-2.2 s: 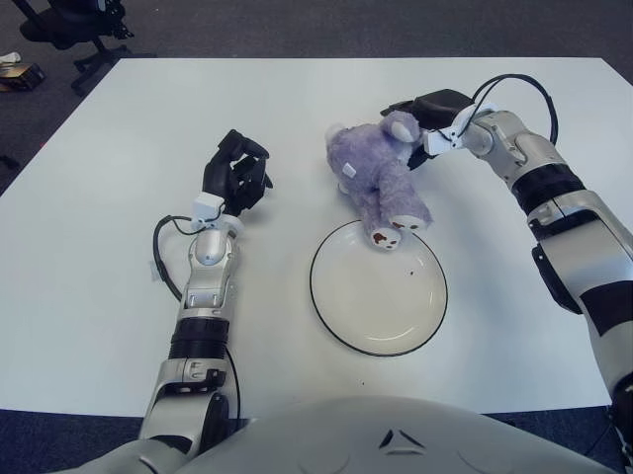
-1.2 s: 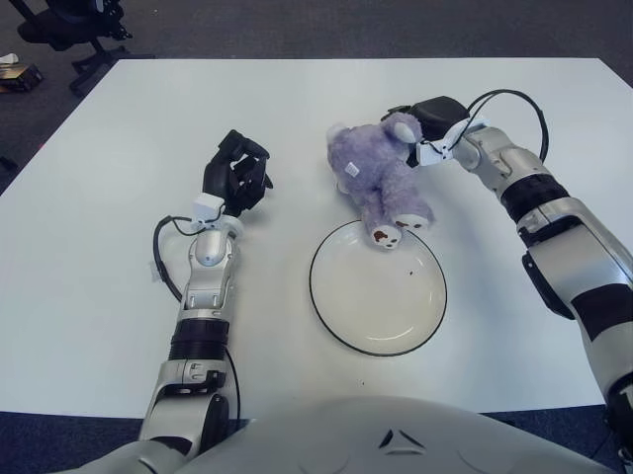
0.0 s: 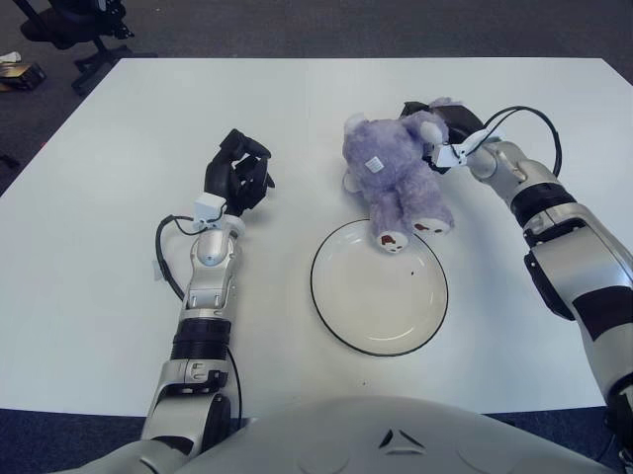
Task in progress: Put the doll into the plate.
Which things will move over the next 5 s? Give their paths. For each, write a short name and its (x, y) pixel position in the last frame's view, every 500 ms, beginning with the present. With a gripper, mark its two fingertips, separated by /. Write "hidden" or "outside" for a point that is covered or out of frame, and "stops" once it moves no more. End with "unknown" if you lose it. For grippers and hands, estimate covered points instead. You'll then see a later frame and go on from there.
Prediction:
purple plush rabbit doll: (397, 167) (407, 153) (422, 137) (429, 134) (431, 150) (432, 158) (429, 157) (427, 158) stops
left gripper: (262, 161)/(269, 155) (263, 161)/(270, 155) (264, 160)/(270, 154) (278, 160)/(275, 145) (294, 165)/(285, 134) (303, 169)/(292, 130) (307, 170)/(294, 129) (313, 178)/(299, 122) (322, 189)/(308, 112) (338, 183)/(334, 92) (349, 181)/(354, 84)
right gripper: (417, 158)/(399, 118) (434, 151)/(406, 104) (453, 137)/(414, 88) (464, 132)/(417, 87) (469, 140)/(426, 102) (476, 137)/(436, 111) (479, 136)/(438, 114) (479, 139)/(440, 117) (479, 141)/(442, 118) (472, 140)/(439, 118) (469, 140)/(437, 117)

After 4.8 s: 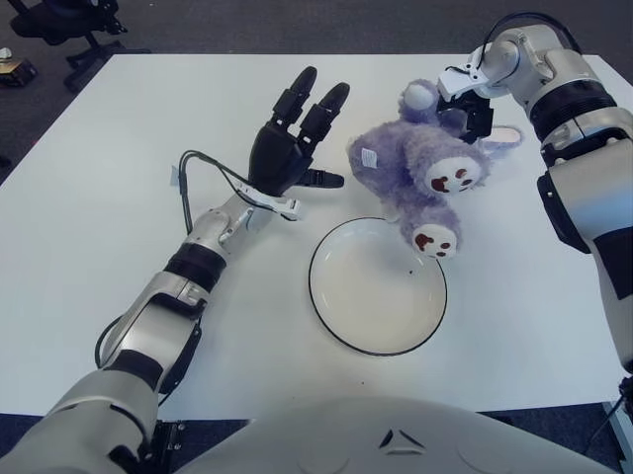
purple plush rabbit doll: (423, 162) (423, 161) (427, 161) (431, 160) (429, 158) (428, 160) (428, 162) (427, 160) (420, 153) (419, 144) (422, 146)
left gripper: (344, 182)/(347, 85) (359, 181)/(369, 81) (373, 187)/(382, 82) (387, 194)/(394, 84) (395, 212)/(401, 91) (399, 229)/(407, 102) (399, 236)/(412, 114) (396, 228)/(418, 119) (392, 199)/(419, 98) (388, 174)/(416, 85) (394, 173)/(424, 98)
right gripper: (469, 140)/(437, 118) (468, 138)/(436, 117) (470, 136)/(437, 114) (472, 134)/(437, 112) (466, 133)/(436, 109) (457, 136)/(435, 104) (449, 142)/(435, 100) (447, 144)/(439, 100) (445, 142)/(438, 100) (443, 139)/(442, 100) (444, 134)/(441, 95)

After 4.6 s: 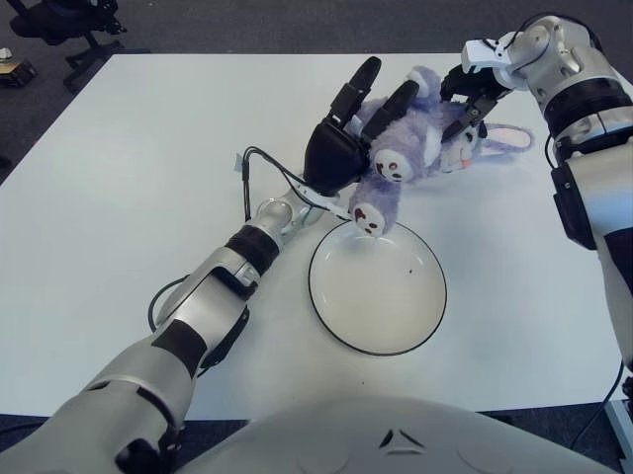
purple plush rabbit doll: (419, 142) (422, 146) (425, 150) (427, 154) (428, 156) (428, 156) (424, 148) (417, 137) (409, 133) (406, 130) (402, 128)
left gripper: (388, 171)/(415, 84) (395, 173)/(425, 101) (403, 176)/(434, 117) (409, 177)/(440, 134) (407, 176)/(431, 145) (406, 175)/(428, 144) (403, 170)/(418, 132) (397, 160)/(406, 113) (394, 157)/(401, 108) (391, 153)/(396, 103) (389, 150)/(385, 96)
right gripper: (443, 138)/(442, 100) (444, 133)/(440, 94) (444, 128)/(439, 88) (444, 125)/(436, 84) (442, 124)/(430, 87) (441, 121)/(427, 88) (440, 114)/(431, 87) (448, 108)/(432, 92) (478, 122)/(426, 86) (498, 106)/(449, 60) (522, 93)/(482, 37)

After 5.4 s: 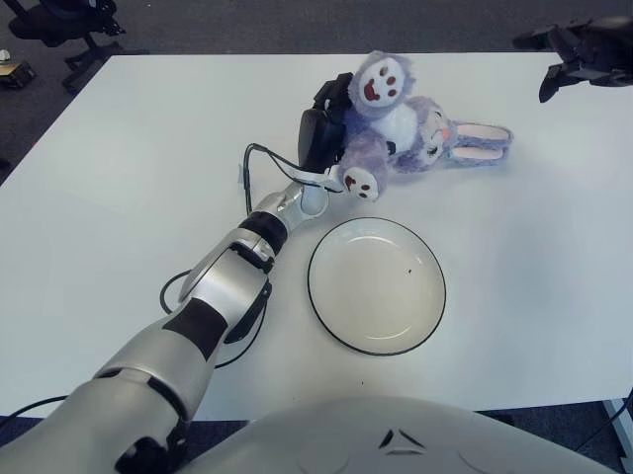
purple plush rabbit doll: (401, 132) (388, 117) (374, 104) (358, 95) (341, 86) (332, 93) (333, 126) (334, 159) (333, 179) (331, 185) (330, 189)
left gripper: (392, 147)/(364, 87) (369, 124)/(330, 81) (343, 106)/(300, 76) (309, 93)/(277, 72) (276, 81)/(253, 68) (256, 84)/(239, 75) (256, 112)/(238, 98) (256, 140)/(238, 121) (259, 156)/(235, 134) (265, 166)/(236, 139) (272, 174)/(238, 143)
right gripper: (542, 101)/(513, 42) (540, 121)/(508, 70) (536, 135)/(502, 90) (532, 141)/(495, 97) (528, 146)/(488, 104) (526, 149)/(485, 109) (529, 148)/(488, 109) (533, 147)/(491, 110) (540, 147)/(502, 104) (535, 118)/(512, 76) (527, 82)/(522, 42)

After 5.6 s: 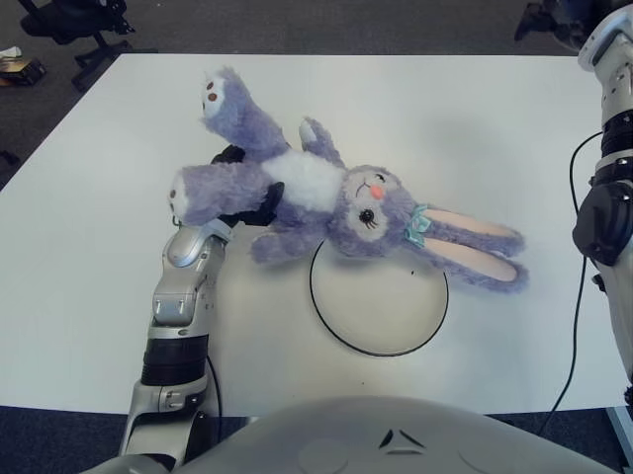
purple plush rabbit doll: (328, 195) (333, 200) (345, 205) (354, 215) (362, 224) (367, 232) (370, 234) (378, 240) (385, 247) (388, 255) (385, 266)
white plate with dark rim: (378, 286) (378, 286) (378, 286) (378, 286) (378, 286) (379, 287) (382, 290) (389, 295) (394, 301) (396, 303) (402, 307)
left gripper: (280, 184)/(240, 148) (290, 189)/(249, 152) (303, 193)/(261, 155) (314, 203)/(270, 163) (322, 210)/(279, 169) (326, 211)/(285, 171) (327, 212)/(288, 173) (337, 216)/(298, 175) (345, 224)/(306, 178) (351, 233)/(314, 181) (346, 240)/(343, 186)
right gripper: (516, 39)/(534, 2) (500, 35)/(519, 0) (465, 46)/(496, 2) (460, 55)/(479, 3) (455, 63)/(467, 7) (451, 68)/(462, 14) (448, 75)/(459, 22) stops

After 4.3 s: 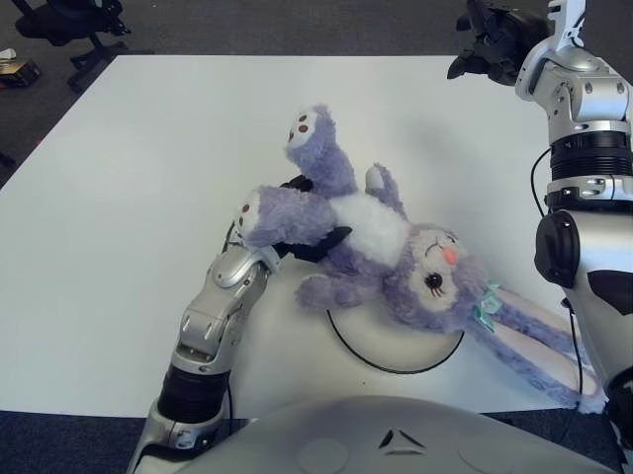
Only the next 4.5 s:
purple plush rabbit doll: (389, 252) (387, 259) (382, 277) (374, 272) stops
white plate with dark rim: (396, 303) (398, 303) (408, 312) stops
left gripper: (350, 230)/(311, 180) (351, 238)/(320, 183) (337, 243)/(377, 192) (340, 252)/(360, 168) (337, 249)/(358, 154) (337, 247)/(357, 140) (335, 243)/(347, 130) (330, 236)/(329, 122) (284, 178)/(275, 91) (248, 145)/(251, 100)
right gripper: (448, 78)/(457, 27) (449, 76)/(457, 26) (449, 75)/(458, 25) (449, 76)/(458, 26) (449, 77)/(458, 26) (449, 78)/(459, 28) (449, 81)/(459, 33) (449, 85)/(458, 38) (449, 92)/(457, 43) (457, 107)/(464, 60)

